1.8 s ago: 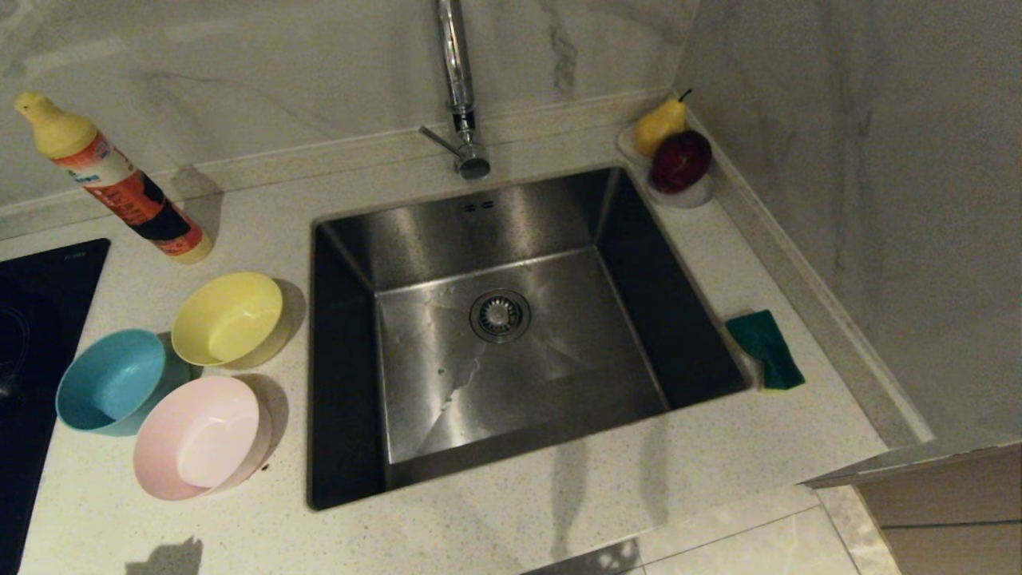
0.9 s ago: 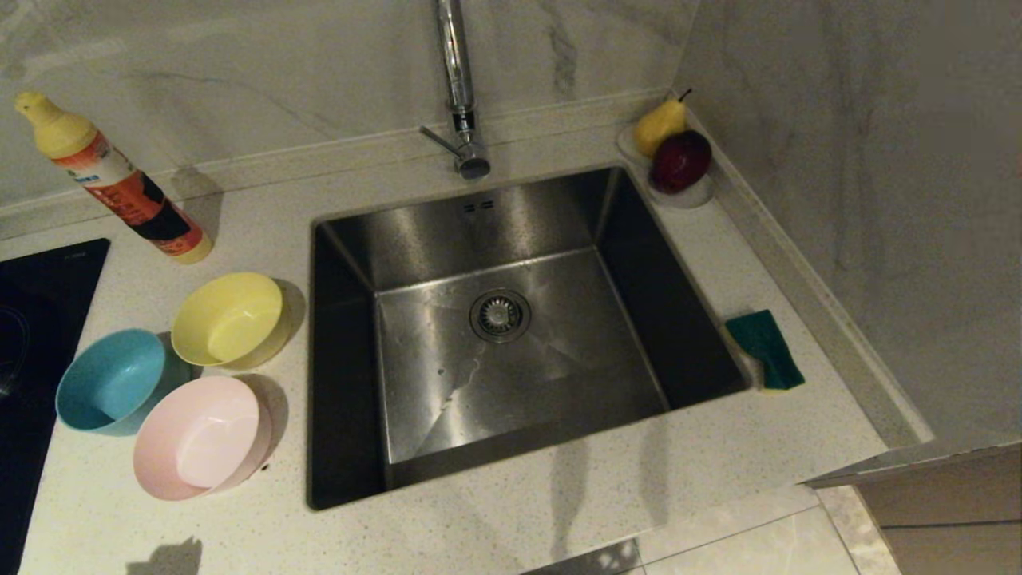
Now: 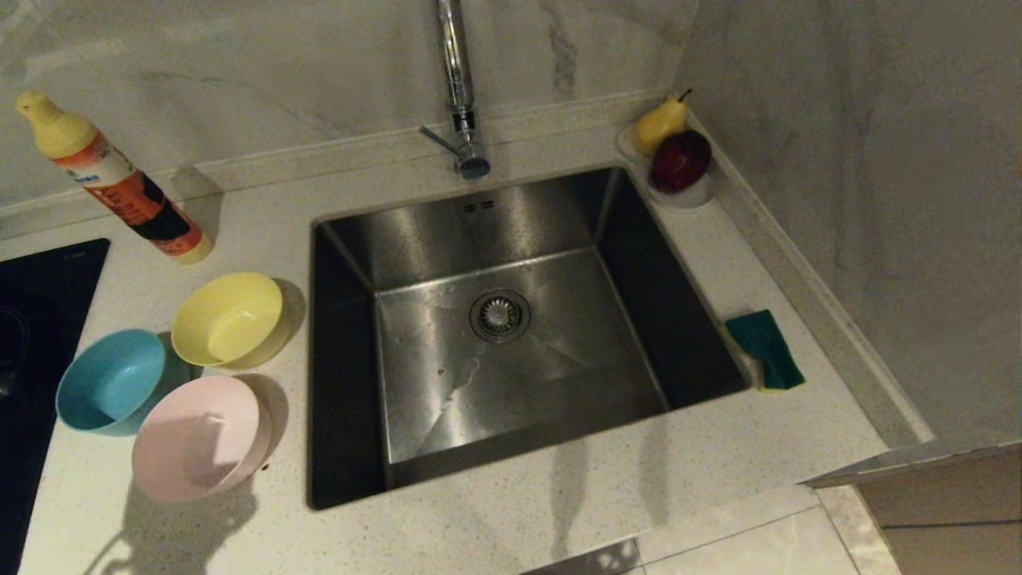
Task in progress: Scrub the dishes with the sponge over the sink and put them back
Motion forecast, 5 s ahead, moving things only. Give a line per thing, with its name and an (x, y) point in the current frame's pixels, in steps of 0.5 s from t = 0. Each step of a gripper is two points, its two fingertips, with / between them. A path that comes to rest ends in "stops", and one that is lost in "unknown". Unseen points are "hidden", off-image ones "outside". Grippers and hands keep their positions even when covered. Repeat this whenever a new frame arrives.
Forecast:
robot's left gripper: outside outside (61, 195)/(63, 194) (92, 207)/(93, 206) (88, 237)/(141, 217) (103, 238)/(179, 208) (115, 223)/(194, 190) (118, 211)/(197, 177) (120, 214)/(196, 180) (123, 211)/(197, 178) (139, 201)/(182, 183)

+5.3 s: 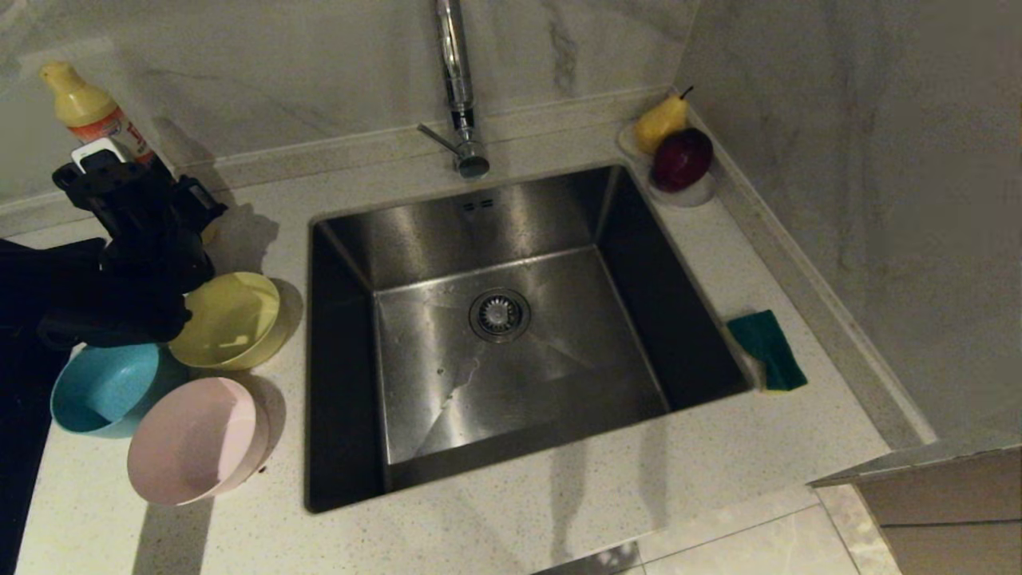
yellow and orange dish soap bottle: (136, 160) (89, 104) (27, 44) (23, 34) (62, 57) (106, 75) (173, 64) (338, 65) (529, 95) (662, 147) (699, 224)
robot's left gripper: (142, 197)/(179, 182) (98, 151)/(139, 134) outside/(48, 45) outside outside (118, 34)/(192, 63) (205, 16)/(276, 63) (357, 61)/(415, 116) (474, 148)/(521, 201) (556, 195)/(597, 242) (593, 240)/(623, 283)

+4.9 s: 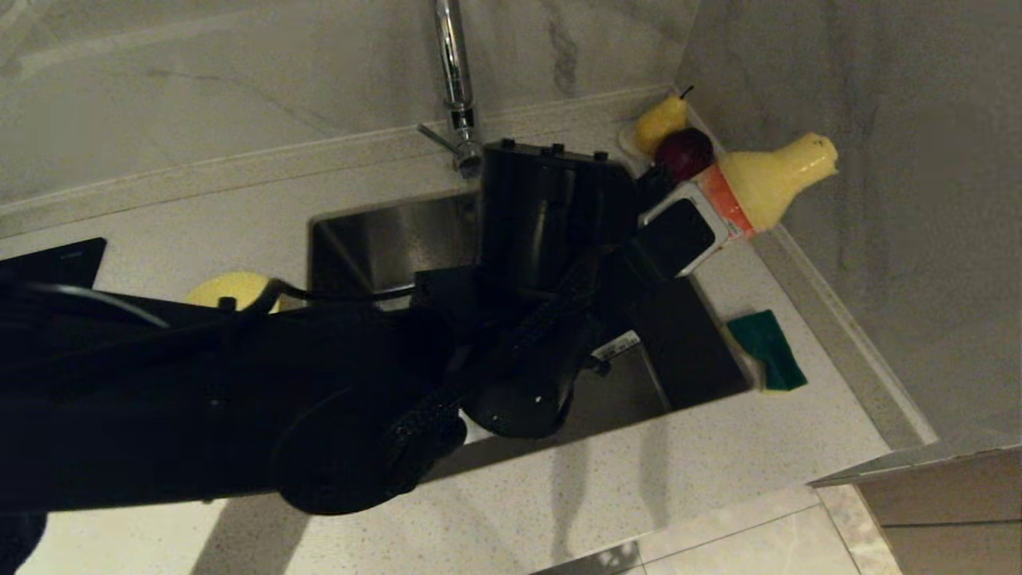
yellow and orange dish soap bottle: (696, 219) (717, 261) (707, 299) (693, 320) (689, 322) (688, 318) (674, 310) (667, 314) (668, 323) stops
robot's left gripper: (587, 240)/(618, 283) (626, 263)/(650, 304) (632, 279)/(647, 318) (633, 290)/(641, 330) (624, 283)/(626, 322) (638, 273)/(633, 312) (625, 267)/(617, 306) (614, 268)/(607, 307) (617, 278)/(609, 316) stops

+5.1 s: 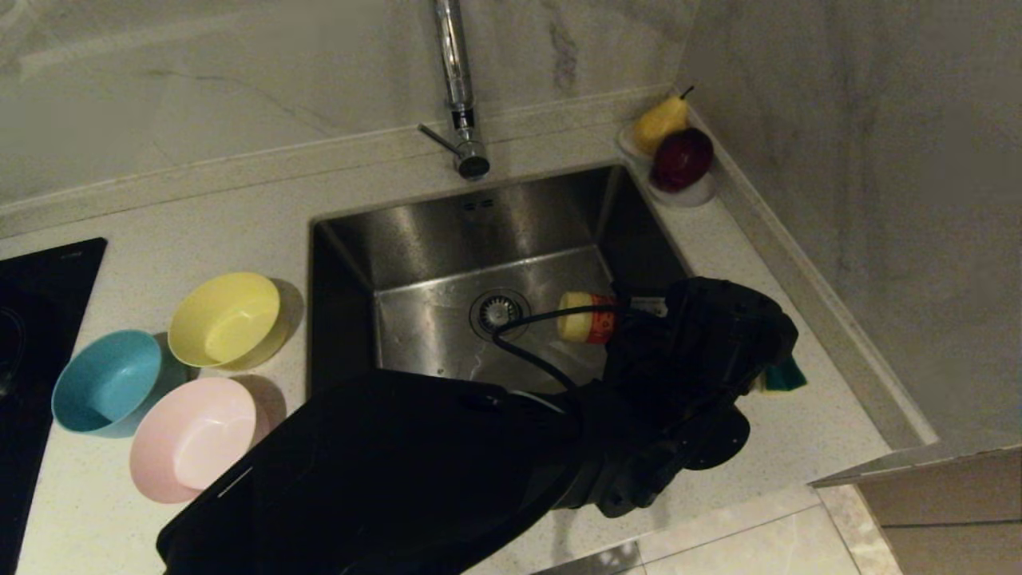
yellow and orange dish soap bottle: (667, 329) (667, 325) (666, 323) (668, 320) (682, 302) (703, 255) (721, 117) (649, 23) hidden hidden (0, 0)
robot's left gripper: (618, 285)/(610, 322) (619, 281)/(611, 318) (617, 278)/(608, 316) (618, 278)/(610, 316) (615, 266)/(617, 304) (621, 257)/(640, 292) (639, 181)/(683, 212) (625, 7)/(701, 19) outside outside outside

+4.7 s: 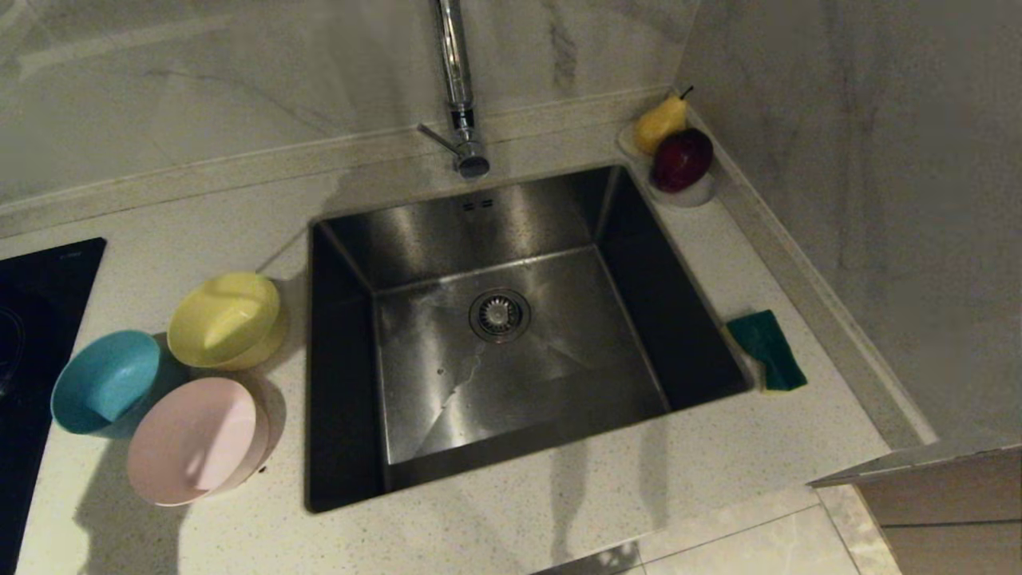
yellow and orange dish soap bottle: hidden (0, 0) (0, 67) (36, 112) (89, 163) (98, 175) (98, 182) stops
robot's left gripper: outside outside outside (12, 146)/(62, 122) (83, 200)/(123, 179) (103, 215)/(141, 195) (104, 219)/(142, 199) (93, 222)/(144, 194) (43, 193)/(117, 153) outside outside

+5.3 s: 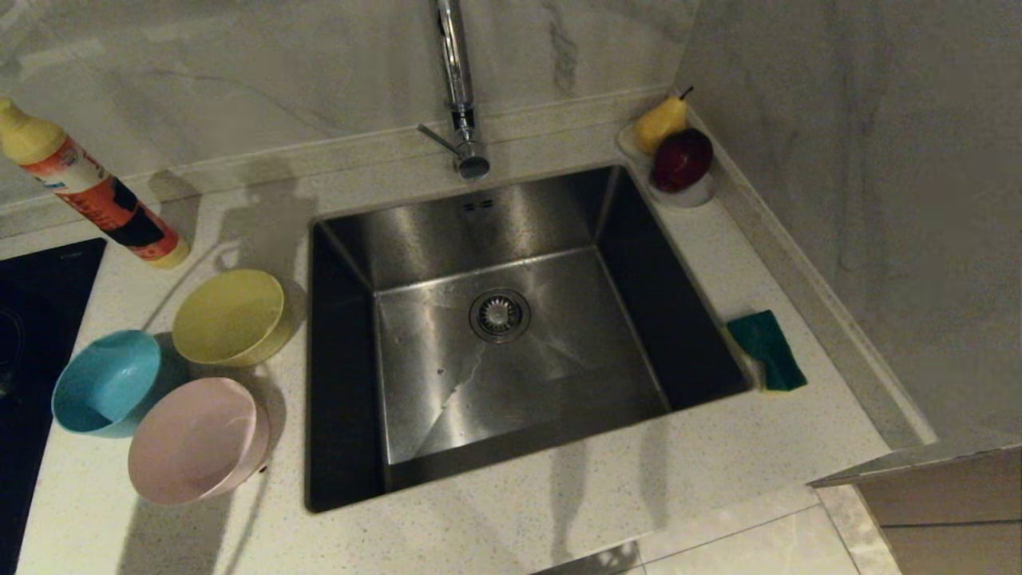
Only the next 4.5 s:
robot's left gripper: outside outside outside outside outside outside outside (193, 102)/(194, 102) (287, 113)/(287, 112) (341, 108)/(342, 107)

